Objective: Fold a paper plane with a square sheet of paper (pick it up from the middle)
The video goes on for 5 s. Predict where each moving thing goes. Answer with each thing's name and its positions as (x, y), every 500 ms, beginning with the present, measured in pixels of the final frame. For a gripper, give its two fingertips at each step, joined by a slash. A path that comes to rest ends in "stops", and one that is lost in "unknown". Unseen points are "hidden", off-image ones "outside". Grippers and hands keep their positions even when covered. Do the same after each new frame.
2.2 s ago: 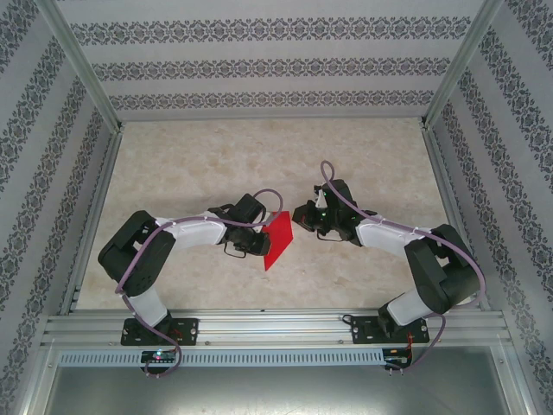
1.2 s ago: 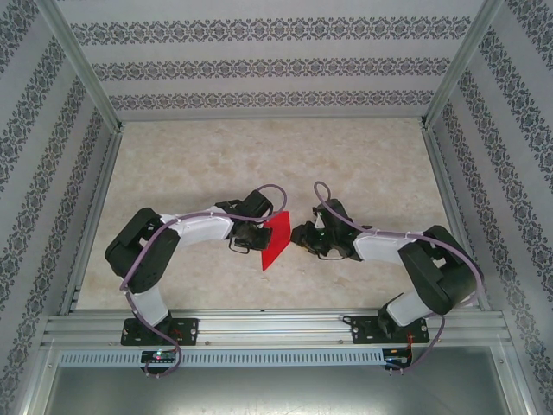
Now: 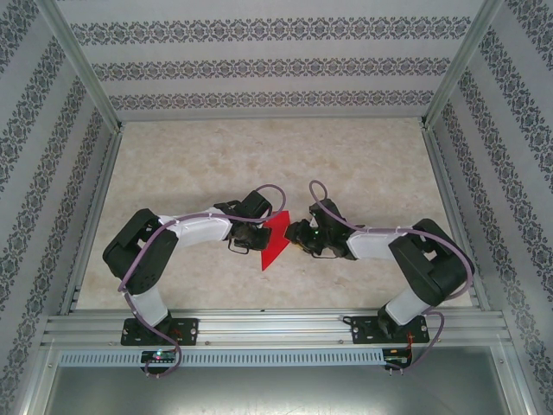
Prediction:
robot's left gripper: (263, 245)/(264, 245) (261, 243)/(262, 243) (250, 241)/(256, 242) (250, 242)/(256, 243) (250, 242)/(256, 243) (249, 241)/(261, 243) (249, 244)/(262, 247) (249, 241)/(261, 245) (256, 239)/(269, 246) stops
robot's right gripper: (286, 236)/(293, 241) (278, 234)/(284, 238) (273, 236)/(276, 238) (269, 237)/(275, 240) (273, 237)/(275, 238) (276, 238)/(276, 238) (274, 226)/(275, 227) (267, 224)/(273, 229) (270, 221)/(275, 225) (270, 222)/(275, 226) (271, 221)/(272, 222)

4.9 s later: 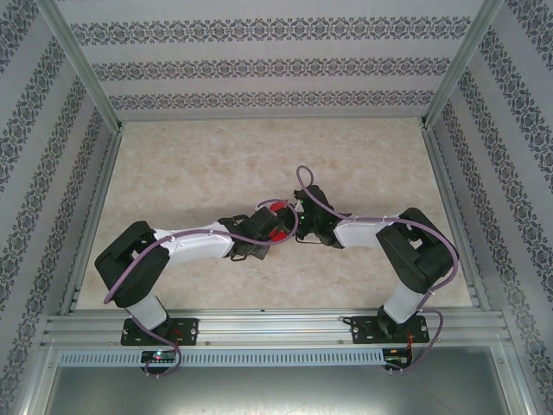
robot's left gripper: (253, 239)/(263, 244) (253, 240)/(260, 244) (256, 241)/(257, 242) (266, 245)/(266, 245) (272, 252)/(273, 252) (273, 253)/(274, 253) (270, 251)/(276, 252) (263, 249)/(272, 251) (265, 249)/(274, 254) (264, 249)/(271, 253) (266, 250)/(267, 250)
robot's right gripper: (270, 221)/(273, 223) (271, 221)/(272, 222) (271, 220)/(274, 223) (286, 209)/(297, 216) (291, 228)/(295, 230) (275, 229)/(277, 230) (274, 227)/(276, 228) stops

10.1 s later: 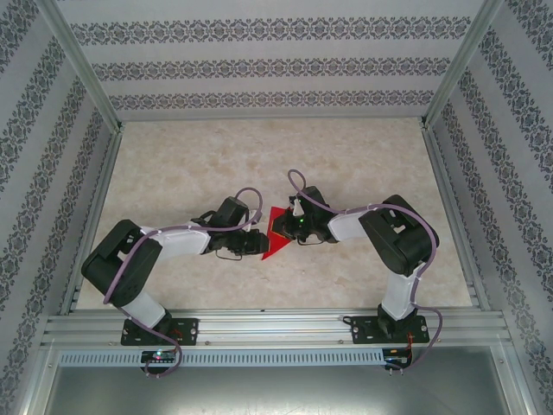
robot's left gripper: (264, 249)/(269, 249) (265, 251)/(266, 251) (263, 253)/(265, 253) (262, 253)/(266, 253) (262, 258)/(263, 258) (260, 261)/(261, 260) (265, 245)/(267, 245) (273, 248)/(275, 247) (268, 255)/(270, 255) (266, 264)/(268, 264) (261, 266)/(262, 266)

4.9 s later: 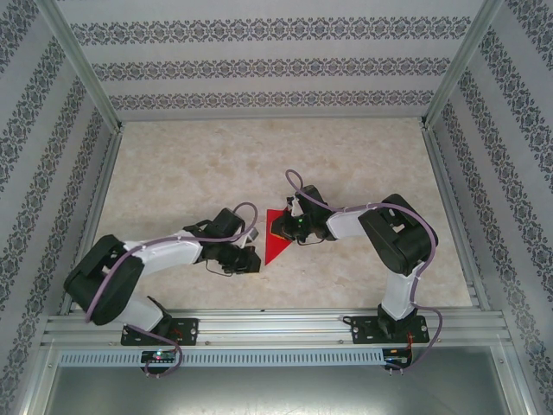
robot's left gripper: (259, 271)/(261, 271) (275, 253)/(277, 253) (271, 263)/(273, 262) (256, 272)/(258, 272) (259, 251)/(261, 250) stops
robot's right gripper: (272, 231)/(273, 232) (272, 231)/(273, 232) (272, 232)/(273, 233) (271, 232)/(273, 233) (268, 234)/(270, 235) (268, 234)/(269, 235) (273, 226)/(274, 226) (266, 240)/(267, 240) (278, 229)/(278, 230) (300, 213)/(300, 214) (286, 205)/(286, 205)

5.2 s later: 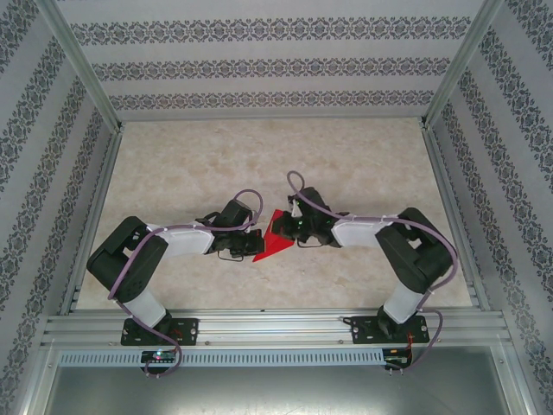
robot's right gripper: (273, 229)/(273, 229) (273, 239)/(273, 239) (295, 222)/(295, 222) (305, 209)/(306, 209) (281, 228)/(281, 228) (308, 210)/(309, 210) (285, 211)/(285, 211) (279, 218)/(280, 218) (277, 214)/(277, 214) (280, 221)/(281, 221) (283, 226)/(283, 226)

